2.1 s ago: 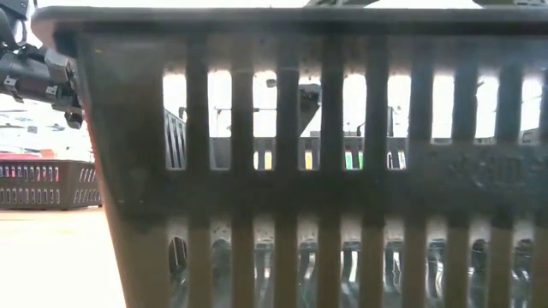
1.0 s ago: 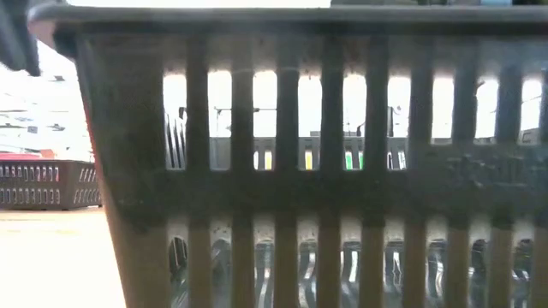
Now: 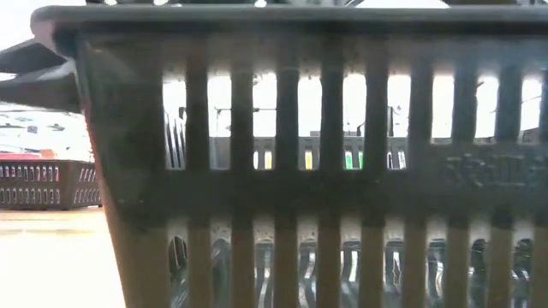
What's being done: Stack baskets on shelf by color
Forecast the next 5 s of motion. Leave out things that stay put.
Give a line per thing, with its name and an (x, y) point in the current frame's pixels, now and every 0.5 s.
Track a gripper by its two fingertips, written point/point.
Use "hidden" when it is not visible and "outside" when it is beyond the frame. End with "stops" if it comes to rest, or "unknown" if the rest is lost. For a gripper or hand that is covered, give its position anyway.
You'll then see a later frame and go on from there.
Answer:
left gripper: outside outside (62, 228)/(86, 216) (60, 228)/(86, 214) (51, 229)/(79, 216) (63, 201)/(91, 194) (74, 174)/(102, 171) outside outside outside (0, 150)/(0, 133)
right gripper: (248, 73)/(283, 60) (224, 102)/(256, 84) (210, 120)/(240, 98) (210, 120)/(240, 98) (210, 120)/(240, 98) (258, 95)/(290, 81) (306, 70)/(340, 63) (326, 60)/(361, 56) stops

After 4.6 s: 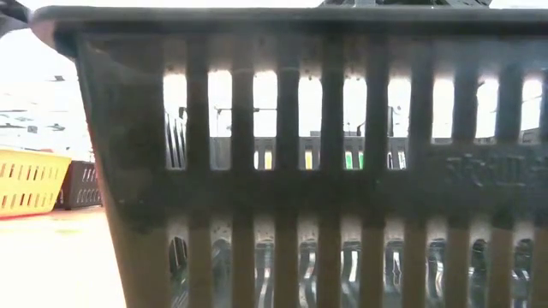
orange slotted basket: (21, 182) (21, 182) (30, 182) (30, 182) (31, 179) (53, 132) (76, 88) (131, 97) (185, 106) (230, 115) (253, 124)
left gripper: outside (0, 150)/(0, 133) outside (18, 122)/(45, 128) (28, 155)/(49, 155) (65, 103)/(84, 103) (101, 56)/(118, 56) (141, 62)/(158, 62) (181, 68)/(198, 68) (208, 73)/(225, 72) (200, 73)/(217, 71)
right gripper: (330, 60)/(364, 56) (330, 60)/(364, 56) (330, 60)/(364, 56) (330, 60)/(364, 56) (328, 60)/(363, 56) (307, 60)/(343, 56) (286, 61)/(324, 57) (275, 83)/(302, 72) (265, 105)/(279, 88) (261, 122)/(266, 102) (275, 126)/(276, 111)

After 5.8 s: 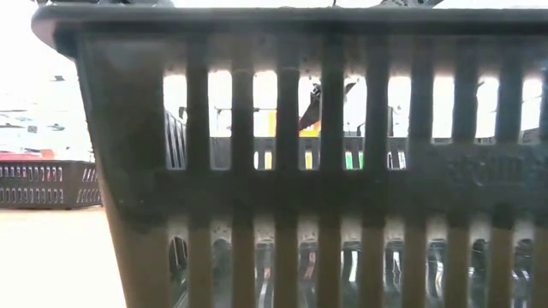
orange slotted basket: (287, 137) (288, 144) (289, 152) (289, 157) stops
orange slotted basket: hidden hidden hidden hidden hidden hidden hidden hidden hidden (123, 149) (159, 80)
left gripper: (188, 73)/(205, 68) (184, 80)/(201, 76) (179, 87)/(196, 84) (176, 94)/(193, 91) (176, 102)/(193, 98) (176, 109)/(193, 106) (172, 118)/(189, 114) (155, 129)/(170, 127) (138, 141)/(152, 139) (130, 136)/(143, 136) (160, 65)/(176, 65)
right gripper: (296, 132)/(291, 125) (294, 123)/(290, 113) (291, 114)/(288, 102) (294, 105)/(292, 93) (315, 98)/(319, 95) (336, 91)/(347, 97) (353, 85)/(368, 98) (353, 85)/(368, 98) (353, 85)/(368, 98) (350, 76)/(367, 89) (336, 35)/(360, 43)

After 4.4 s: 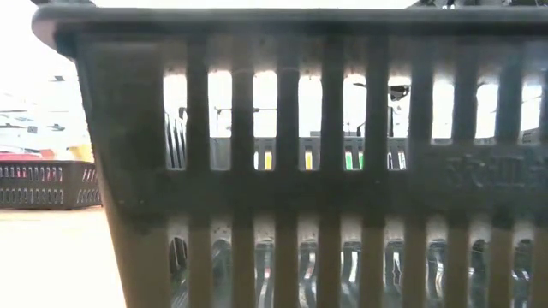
orange slotted basket: (116, 163) (152, 94) (188, 26) (238, 58) (247, 90) (265, 76) (275, 75) (282, 95) (289, 118) (289, 131) (289, 144)
left gripper: (124, 150)/(137, 150) (154, 79)/(169, 79) (184, 9)/(201, 9) (193, 38)/(210, 38) (188, 73)/(201, 73) (218, 66)/(230, 66) (222, 84)/(241, 77) (209, 88)/(238, 78) (197, 73)/(235, 64) stops
right gripper: (353, 85)/(368, 98) (339, 43)/(362, 53) (325, 2)/(355, 7) (317, 30)/(334, 34) (313, 84)/(325, 81) (302, 88)/(312, 81) (296, 81)/(307, 74) (295, 94)/(302, 88) (295, 121)/(291, 113) (294, 128)/(290, 119) (292, 134)/(288, 125)

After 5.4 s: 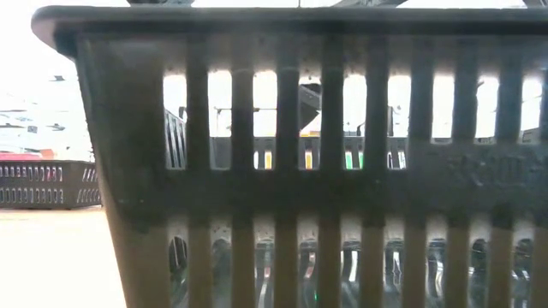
left gripper: (193, 68)/(231, 60) (193, 68)/(231, 60) (193, 68)/(231, 60) (193, 68)/(231, 60) (193, 68)/(231, 60) (158, 73)/(197, 68) (110, 124)/(138, 122) (107, 139)/(129, 139) (120, 122)/(137, 122) (149, 111)/(161, 111) (199, 111)/(210, 111)
right gripper: (291, 139)/(287, 130) (291, 137)/(287, 128) (304, 141)/(317, 141) (300, 148)/(313, 148) (297, 146)/(313, 144) (289, 111)/(287, 98) (355, 88)/(364, 77) (372, 98)/(381, 86) (372, 98)/(381, 86) (367, 96)/(378, 88) (353, 91)/(372, 95)

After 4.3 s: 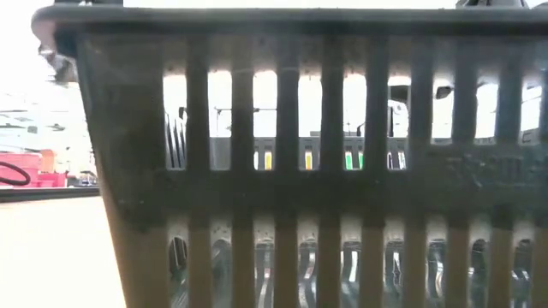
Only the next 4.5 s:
black slotted basket with embossed lettering: (321, 163) (321, 163) (321, 163) (321, 163) (321, 163) (321, 163) (321, 163) (330, 148) (357, 139) (395, 174)
black slotted basket: hidden hidden (236, 115) (230, 120) (218, 160) stops
left gripper: (128, 111)/(141, 111) (179, 111)/(191, 111) (230, 111)/(240, 111) (224, 128)/(240, 127) (216, 137)/(244, 133) (224, 96)/(247, 90) (132, 76)/(167, 68) (111, 109)/(149, 95) (185, 138)/(206, 117) (239, 44)/(238, 25)
right gripper: (372, 98)/(381, 86) (358, 93)/(375, 92) (344, 87)/(368, 98) (347, 85)/(368, 98) (348, 85)/(368, 98) (342, 107)/(346, 99) (347, 94)/(360, 99) (348, 80)/(366, 93) (347, 73)/(364, 86) (347, 73)/(364, 86)

